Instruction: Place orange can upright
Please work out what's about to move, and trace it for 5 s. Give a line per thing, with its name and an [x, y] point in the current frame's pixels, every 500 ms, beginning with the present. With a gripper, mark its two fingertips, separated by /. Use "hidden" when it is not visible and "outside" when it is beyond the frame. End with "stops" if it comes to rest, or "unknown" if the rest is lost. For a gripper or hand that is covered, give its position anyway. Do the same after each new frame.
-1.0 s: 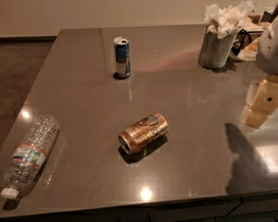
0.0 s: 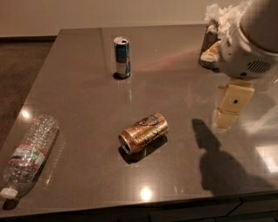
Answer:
orange can: [144, 134] [144, 134] [144, 134] [144, 134] [144, 134] [142, 131] [144, 127] [150, 116] [155, 108] [155, 104] [156, 103]
robot gripper: [219, 130]/[202, 58] [194, 136]/[173, 69] [175, 146]/[148, 82] [161, 160]/[128, 97] [151, 170]/[113, 108] [142, 155]/[122, 120] [139, 145]/[126, 120] [141, 132]/[131, 105] [140, 121]/[132, 95] [140, 111]/[136, 90] [142, 106]/[143, 85]

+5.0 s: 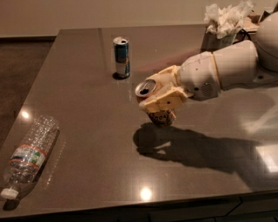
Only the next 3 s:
robot gripper: [142, 106]/[143, 85] [144, 105]/[146, 84] [146, 105]/[149, 84] [146, 106]/[150, 84] [149, 106]/[153, 85] [151, 116]/[159, 79] [154, 125]/[165, 74]

